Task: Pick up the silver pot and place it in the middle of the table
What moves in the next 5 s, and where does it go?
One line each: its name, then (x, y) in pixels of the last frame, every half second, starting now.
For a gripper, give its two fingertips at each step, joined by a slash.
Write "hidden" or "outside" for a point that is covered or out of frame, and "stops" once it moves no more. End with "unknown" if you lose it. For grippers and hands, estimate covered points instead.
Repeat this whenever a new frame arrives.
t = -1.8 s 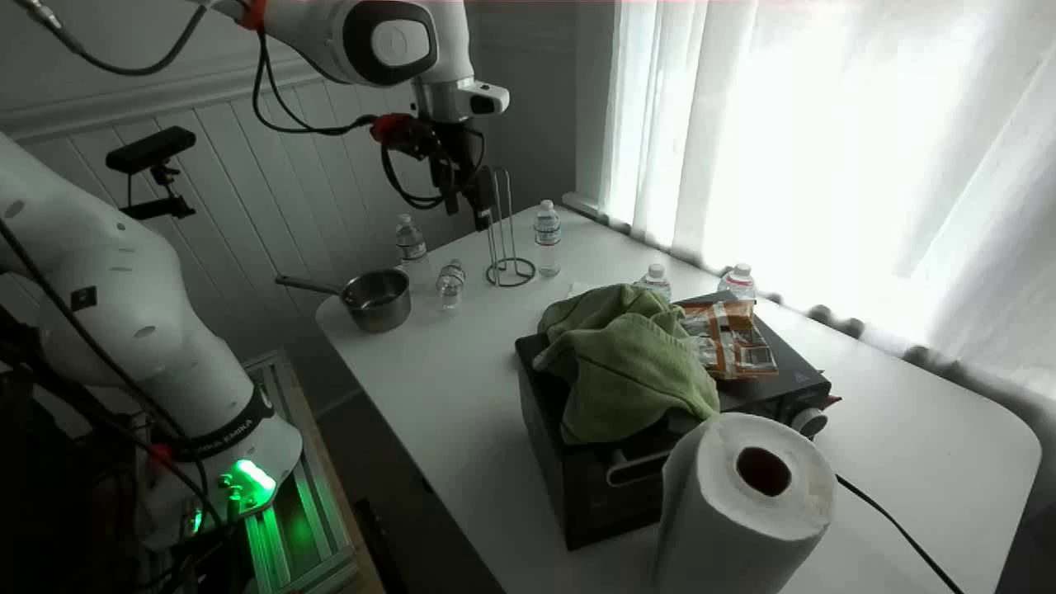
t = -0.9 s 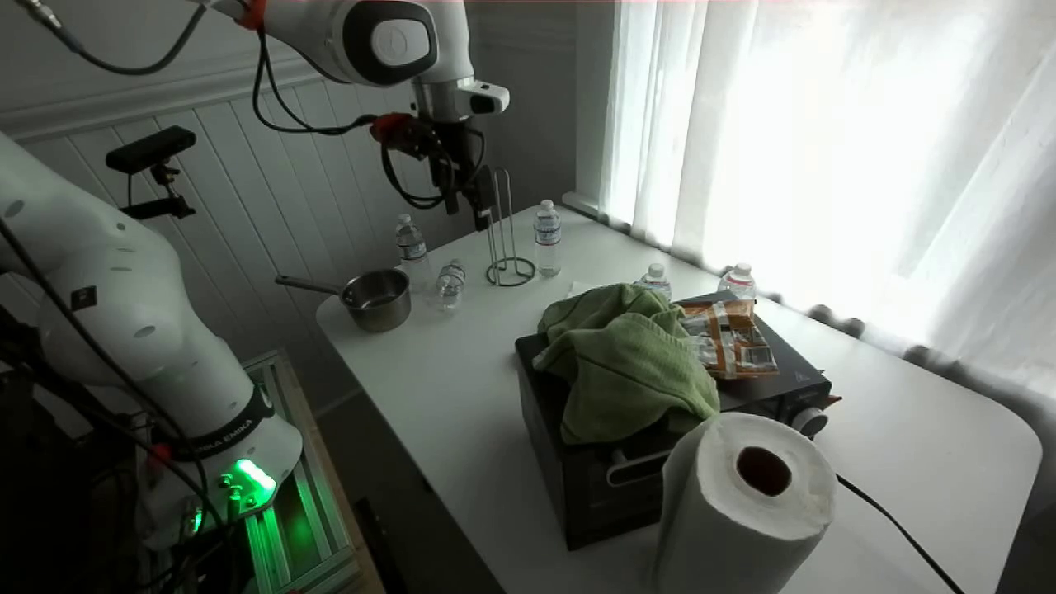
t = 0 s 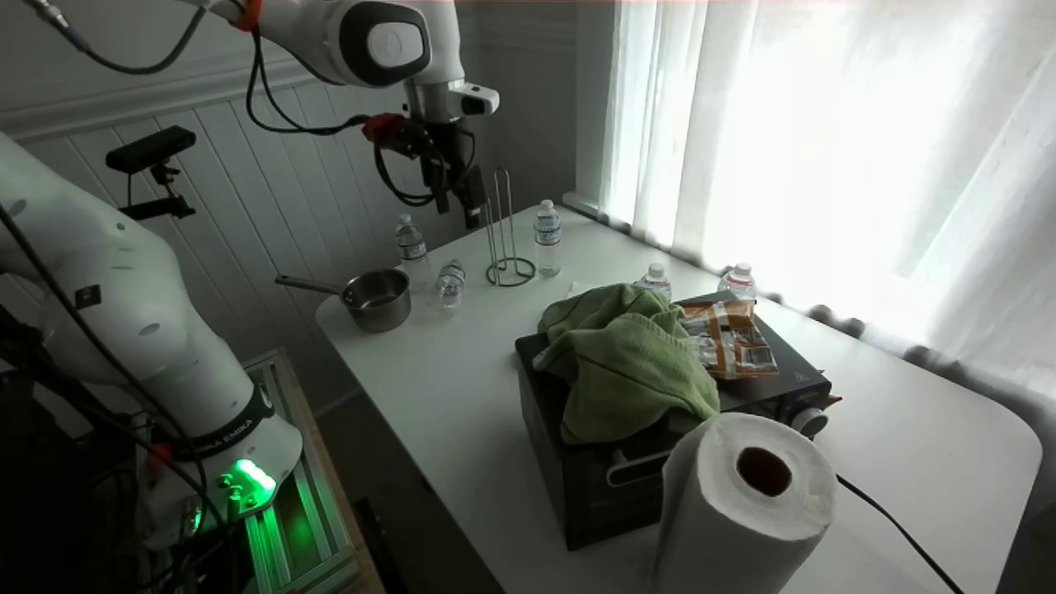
gripper: (474, 228)/(447, 214) (429, 228)/(406, 217) (412, 232)/(385, 229) (423, 230)/(392, 230) (428, 247)/(394, 247) (429, 264)/(395, 263) (429, 270)/(393, 270) (429, 278)/(393, 279) (426, 285)/(396, 286) (417, 291)/(406, 292) (411, 293)/(409, 293)

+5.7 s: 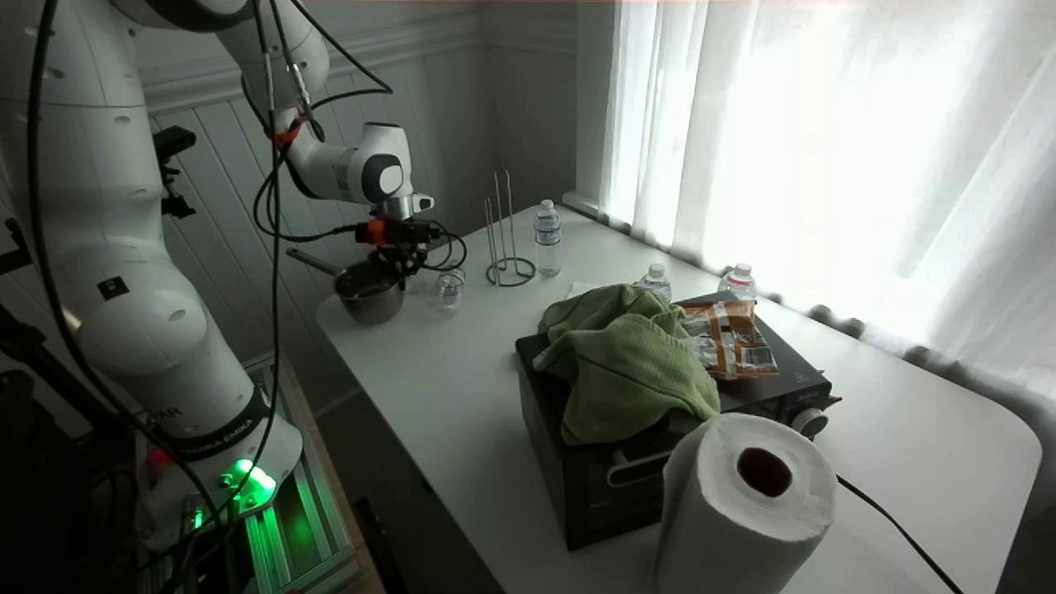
silver pot with long handle: (366, 290) (345, 278) (322, 271) (320, 262) (326, 260) (332, 257) (344, 252) (378, 237) (417, 234) (438, 250) (460, 266)
gripper: (404, 289)/(402, 289) (384, 284)/(382, 284) (358, 284)/(355, 284) (358, 281)/(356, 279) (363, 278)/(361, 276) (363, 278)/(361, 276) (369, 276)/(367, 274) (390, 261)/(389, 259) (414, 257)/(414, 255) (428, 263)/(429, 261) (436, 288)/(437, 286)

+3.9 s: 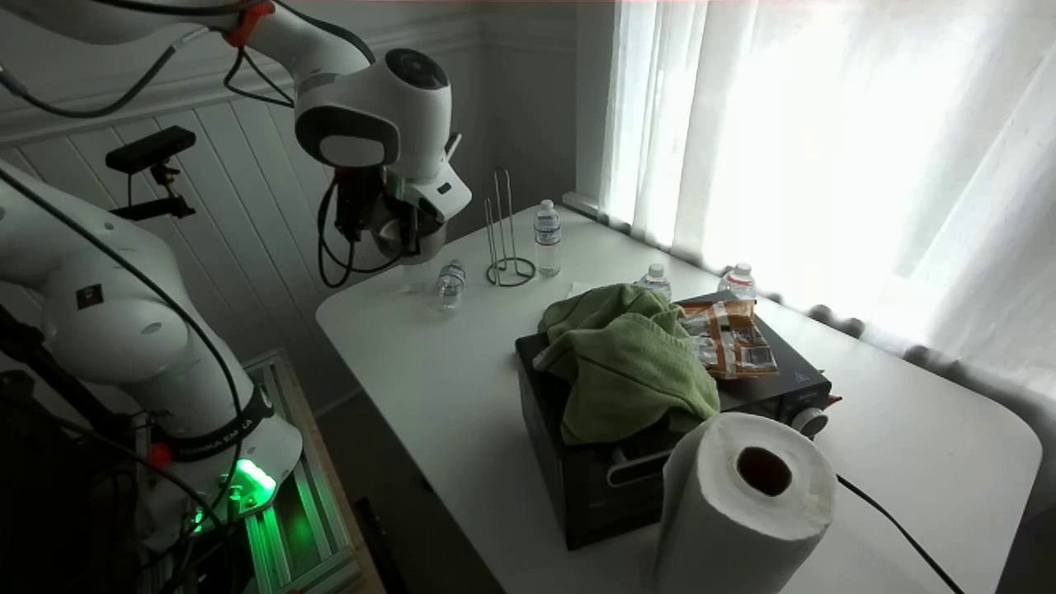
silver pot with long handle: (411, 229) (432, 245) (454, 261) (469, 275) (472, 282) (483, 285) (500, 286) (509, 290) stops
gripper: (409, 257)/(409, 255) (425, 261)/(426, 258) (434, 280)/(435, 278) (448, 305)/(449, 303) (446, 310)/(448, 308) (458, 314)/(460, 312) (478, 312)/(480, 310) (489, 316)/(490, 314) (495, 319)/(497, 314) (494, 309)/(504, 288) (475, 293)/(476, 260)

